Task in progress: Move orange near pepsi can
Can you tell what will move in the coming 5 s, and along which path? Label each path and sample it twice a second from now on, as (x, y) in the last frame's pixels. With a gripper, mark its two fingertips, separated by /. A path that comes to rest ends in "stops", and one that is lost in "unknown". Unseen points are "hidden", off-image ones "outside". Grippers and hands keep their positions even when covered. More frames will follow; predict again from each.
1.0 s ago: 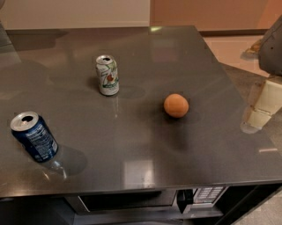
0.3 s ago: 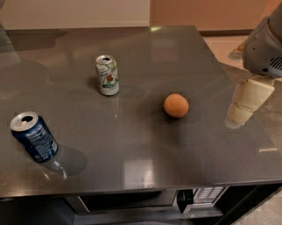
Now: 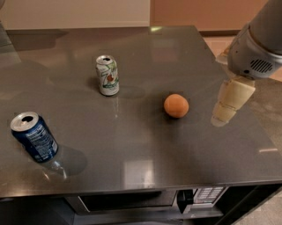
orange: (176, 105) (176, 105) (176, 105) (176, 105) (176, 105) (175, 106) (166, 105) (150, 105) (126, 110) (102, 119) (83, 130)
robot gripper: (217, 123)/(218, 59) (199, 124)/(201, 65) (185, 127)/(188, 73) (180, 130)/(184, 78) (176, 129)/(178, 86) (174, 122)/(175, 93) (165, 118)/(165, 93) (149, 118)/(149, 92) (127, 124)/(126, 97) (103, 135)/(102, 106) (84, 146)/(84, 116)

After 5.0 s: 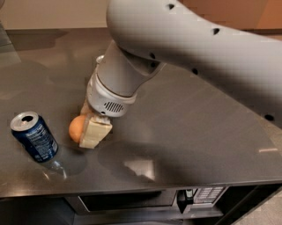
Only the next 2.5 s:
orange: (83, 130) (77, 136) (73, 142) (72, 144) stops
robot gripper: (84, 146)/(84, 116) (78, 153)/(77, 122) (74, 159)/(73, 127) (73, 161)/(72, 129) (74, 160)/(73, 129) (79, 175)/(76, 113)

